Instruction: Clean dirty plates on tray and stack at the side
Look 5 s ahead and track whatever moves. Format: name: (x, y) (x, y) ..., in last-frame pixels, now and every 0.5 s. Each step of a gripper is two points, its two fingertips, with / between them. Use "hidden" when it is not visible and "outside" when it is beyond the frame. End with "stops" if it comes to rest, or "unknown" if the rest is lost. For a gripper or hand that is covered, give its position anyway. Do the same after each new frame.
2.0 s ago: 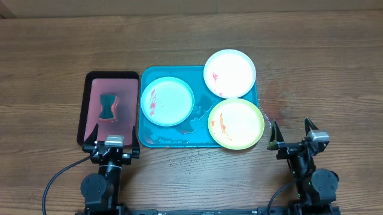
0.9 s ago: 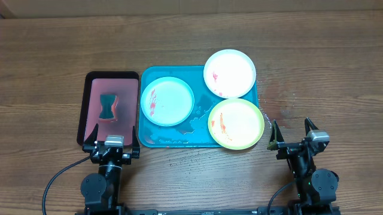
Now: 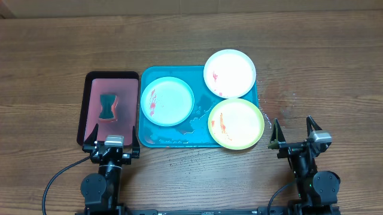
robot's left gripper: (99, 126)/(132, 128) (97, 126)/(131, 128) (86, 109)/(124, 112) (90, 76)/(126, 79) (96, 64)/(128, 63) (84, 74)/(116, 69) (85, 73)/(112, 69) (77, 78)/(101, 73) (98, 100)/(107, 100) (102, 106)/(110, 106) (107, 109)/(108, 109)
robot's right gripper: (276, 119)/(307, 117) (277, 119)/(309, 116) (285, 95)/(322, 94) (277, 72)/(313, 72) (234, 60)/(255, 62) (193, 85)/(208, 86) (193, 95)/(200, 95) (194, 98)/(194, 98) stops

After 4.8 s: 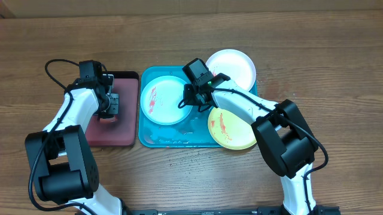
light blue plate: (166, 100) (166, 100) (167, 100) (168, 100) (169, 100) (169, 100) (170, 101) (170, 98) (173, 101) (174, 95) (174, 94)
green and pink sponge: (108, 107) (108, 108) (116, 106) (134, 100) (151, 94) (162, 99) (169, 102) (161, 90) (169, 102) (169, 102) (161, 99)
robot's left gripper: (104, 109)/(110, 109) (107, 110)/(109, 110) (108, 104)/(108, 104) (133, 78)/(133, 78) (150, 93)/(150, 93) (170, 104)/(171, 104) (154, 106)/(154, 106) (162, 90)/(162, 90) (169, 105)/(169, 105) (171, 103)/(172, 103) (150, 104)/(150, 103)

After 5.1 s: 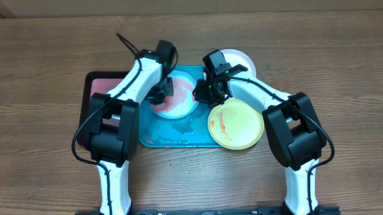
light blue plate: (174, 94) (172, 98) (168, 102) (167, 103) (170, 103) (173, 96) (176, 84) (176, 73) (171, 71) (175, 84) (242, 64)
green and pink sponge: (159, 99) (183, 94) (161, 96) (169, 103) (156, 85) (131, 72) (116, 76) (106, 78) (106, 78) (106, 78) (118, 76)
robot's left gripper: (154, 100)/(155, 100) (184, 92)/(184, 92) (147, 96)/(148, 96) (175, 108)/(175, 108) (159, 85)/(159, 85) (120, 75)/(120, 75) (115, 76)/(115, 76) (104, 76)/(104, 76) (104, 76)/(104, 76) (104, 76)/(104, 76) (112, 76)/(112, 76)
robot's right gripper: (198, 100)/(198, 100) (197, 102)/(197, 102) (194, 104)/(194, 104) (193, 105)/(194, 105) (194, 105)/(194, 105) (204, 96)/(204, 96) (213, 85)/(213, 85) (199, 76)/(199, 76) (195, 76)/(195, 76) (201, 88)/(201, 88) (256, 70)/(256, 70)

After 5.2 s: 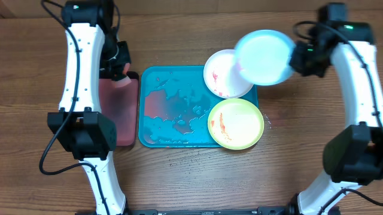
light blue plate: (265, 57) (294, 88) (293, 97) stops
yellow plate: (236, 124) (236, 124) (234, 124) (229, 124) (224, 124) (195, 113) (179, 106) stops
green and pink sponge: (122, 76) (134, 73) (134, 72) (134, 72) (134, 72) (135, 72) (144, 72) (154, 80) (161, 95) (173, 105) (183, 104)
robot's left gripper: (119, 75)/(120, 75) (132, 71)/(132, 71) (132, 70)/(132, 70) (132, 70)/(132, 70) (132, 70)/(132, 70) (132, 69)/(133, 69) (145, 69)/(145, 69) (152, 79)/(152, 78) (162, 98)/(163, 98) (184, 123)/(184, 123) (184, 93)/(184, 93)
robot's right gripper: (291, 69)/(291, 69) (313, 111)/(314, 112) (298, 105)/(308, 113) (261, 120)/(269, 123) (262, 128)/(262, 128) (217, 114)/(217, 114) (203, 112)/(209, 114) (204, 111)/(204, 111) stops

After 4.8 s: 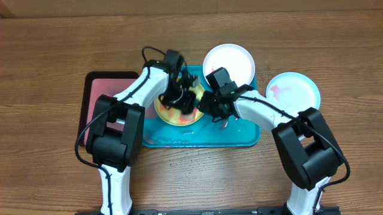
yellow plate: (180, 102) (173, 110) (173, 114) (174, 113) (175, 110) (175, 109) (175, 111) (175, 111) (179, 108) (195, 108) (206, 104)
green and pink sponge: (188, 106) (172, 100) (178, 113) (177, 114) (175, 113) (172, 110) (167, 106) (167, 104) (183, 106) (170, 87) (162, 77)
robot's left gripper: (190, 107)/(190, 108) (166, 100)/(166, 100) (170, 116)/(170, 116) (189, 104)/(189, 104) (154, 102)/(155, 102) (190, 112)/(191, 112) (174, 91)/(174, 91) (165, 108)/(165, 109) (182, 95)/(182, 95) (161, 70)/(161, 70) (160, 76)/(160, 76)
robot's right gripper: (205, 109)/(205, 109) (201, 113)/(201, 113) (200, 115)/(200, 115) (203, 111)/(203, 111) (200, 113)/(200, 113) (203, 112)/(203, 112) (204, 111)/(204, 111) (202, 114)/(202, 114) (202, 113)/(202, 113) (222, 109)/(222, 109) (239, 106)/(239, 106)

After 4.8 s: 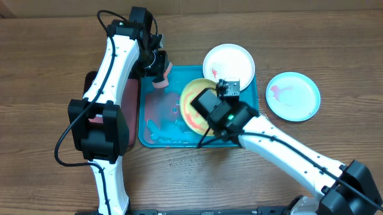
yellow plate: (205, 107) (208, 99) (210, 90) (233, 86) (261, 82) (286, 82) (293, 96) stops
white plate: (229, 68) (229, 68) (229, 68) (229, 68) (229, 68) (229, 68) (229, 68) (229, 68) (225, 71) (205, 98) (196, 111)
robot's right gripper: (234, 109)/(234, 109) (241, 98)/(241, 98) (236, 97)/(236, 97) (233, 100)/(233, 100) (241, 108)/(241, 108) (318, 102)/(318, 102) (308, 108)/(314, 116) (259, 82)/(269, 89) (239, 88)/(244, 91) (226, 109)/(226, 109) (212, 99)/(227, 98)

